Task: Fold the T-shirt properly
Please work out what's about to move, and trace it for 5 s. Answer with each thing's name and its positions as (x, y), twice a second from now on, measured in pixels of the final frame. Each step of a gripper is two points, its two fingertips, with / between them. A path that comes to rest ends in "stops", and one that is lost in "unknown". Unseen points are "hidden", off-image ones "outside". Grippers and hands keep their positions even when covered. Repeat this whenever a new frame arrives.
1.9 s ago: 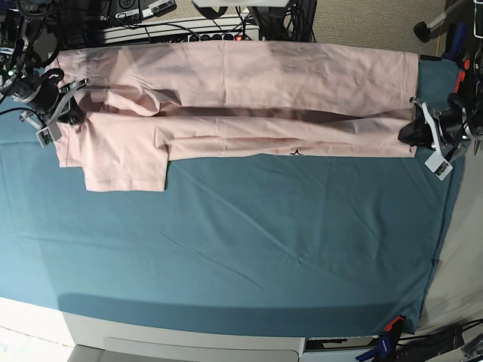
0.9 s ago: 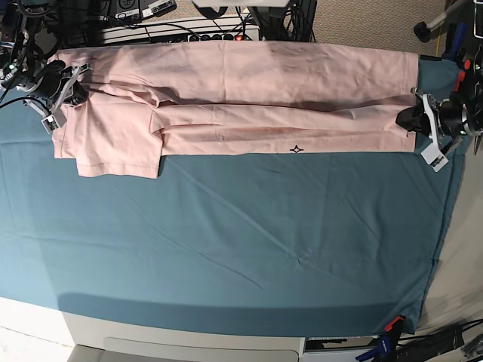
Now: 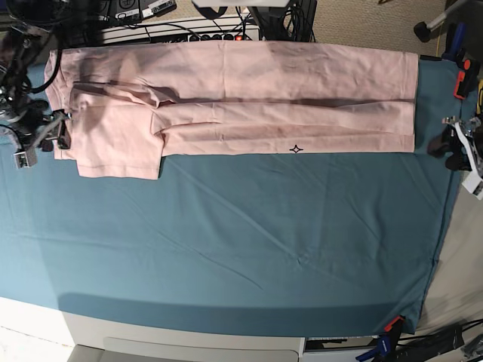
robot's left gripper: (446, 168)/(430, 156) (445, 163)/(429, 151) (445, 162)/(429, 150) (445, 162)/(429, 150) (443, 162)/(428, 150) (441, 159)/(425, 147) stops
robot's right gripper: (71, 139)/(55, 141) (91, 155)/(79, 153) (77, 169)/(62, 169) (93, 156)/(81, 152) (98, 153)/(87, 151) (93, 162)/(80, 161) (99, 157)/(87, 155) (94, 158)/(81, 154) (99, 158)/(90, 156) (111, 147)/(110, 147) (122, 96)/(121, 97)

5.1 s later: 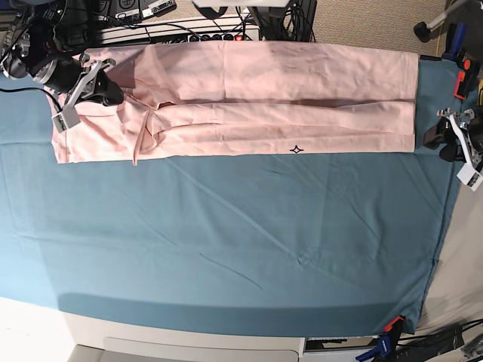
pink T-shirt: (232, 101) (232, 101) (232, 101) (232, 101) (232, 101) (232, 101) (231, 101) (231, 100) (210, 101) (190, 102) (180, 102)
robot's left gripper: (440, 159)/(424, 147) (440, 159)/(424, 148) (443, 151)/(427, 140) (458, 133)/(442, 126) (435, 109)/(420, 104) (432, 119)/(420, 120) (407, 117)/(399, 118) (384, 110)/(383, 109) (337, 108)/(335, 105) (272, 104)/(269, 101) (242, 119)/(240, 116)
robot's right gripper: (123, 92)/(122, 92) (142, 80)/(141, 80) (107, 81)/(92, 88) (72, 95)/(56, 98) (108, 93)/(91, 101) (106, 104)/(88, 113) (106, 106)/(88, 114) (89, 109)/(71, 112) (64, 118)/(48, 113) (52, 116)/(39, 109) (52, 116)/(39, 109)

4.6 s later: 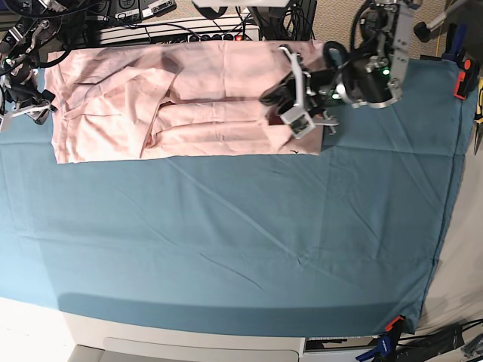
pink T-shirt: (186, 102) (179, 101) (173, 101) stops
robot's left gripper: (263, 106)/(260, 102) (239, 123)/(237, 120) (203, 108)/(201, 105) (195, 123)/(192, 120) (154, 113)/(145, 95) (205, 141)/(205, 140) (249, 123)/(249, 123) (212, 107)/(211, 107) (166, 81)/(165, 80) (259, 136)/(258, 136) (238, 103)/(237, 102)

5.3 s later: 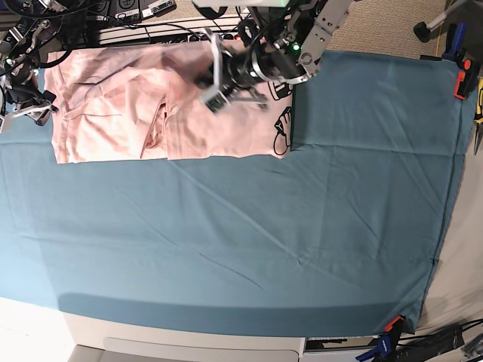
pink T-shirt: (171, 101) (171, 101) (171, 101) (171, 101) (172, 101) (184, 102) (208, 101) (225, 100) stops
robot's left gripper: (195, 84)/(195, 83) (171, 56)/(171, 55) (173, 55)/(173, 54) (174, 54)/(173, 53) (174, 54)/(173, 53) (202, 82)/(202, 81) (280, 118)/(280, 118) (294, 125)/(294, 124) stops
robot's right gripper: (53, 117)/(40, 110) (51, 113)/(33, 105) (69, 119)/(59, 112) (83, 120)/(74, 114) (89, 122)/(88, 122) (115, 134)/(113, 135) (201, 97)/(199, 98) (249, 102)/(247, 104) (262, 99)/(248, 111) (243, 101)/(229, 116) (144, 96)/(126, 104)

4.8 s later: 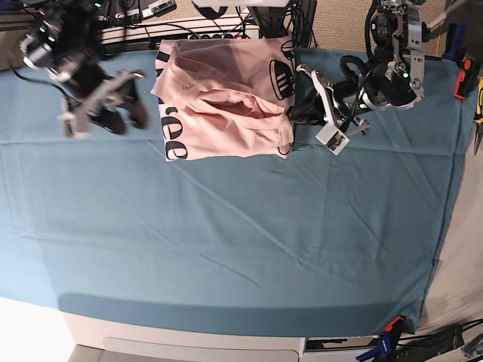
robot's left gripper: (294, 121)/(294, 121) (291, 120)/(290, 120) (290, 120)/(290, 120) (290, 120)/(290, 120) (290, 120)/(290, 120) (290, 120)/(290, 120) (295, 121)/(287, 113) stops
robot's right gripper: (151, 115)/(132, 123) (160, 91)/(153, 95) (126, 106)/(125, 106) (188, 80)/(188, 80) (246, 62)/(245, 62) (224, 105)/(203, 121) (175, 144)/(155, 144) (188, 142)/(170, 143) (197, 145)/(180, 152) (184, 145)/(164, 150) (185, 146)/(175, 148)

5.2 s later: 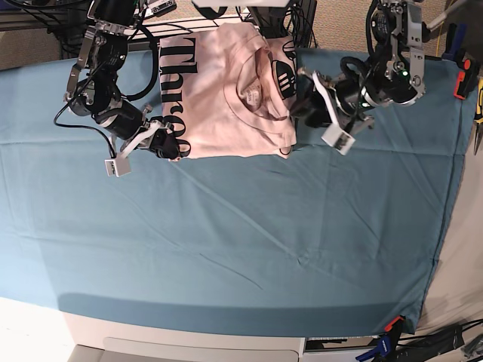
robot's left gripper: (310, 126)/(295, 117) (333, 79)/(319, 71) (277, 50)/(262, 37) (286, 65)/(266, 49) (301, 67)/(280, 50) (322, 70)/(302, 56) (312, 68)/(291, 54) (301, 67)/(281, 54) (278, 60)/(265, 50) (289, 62)/(273, 48) (303, 68)/(285, 54)

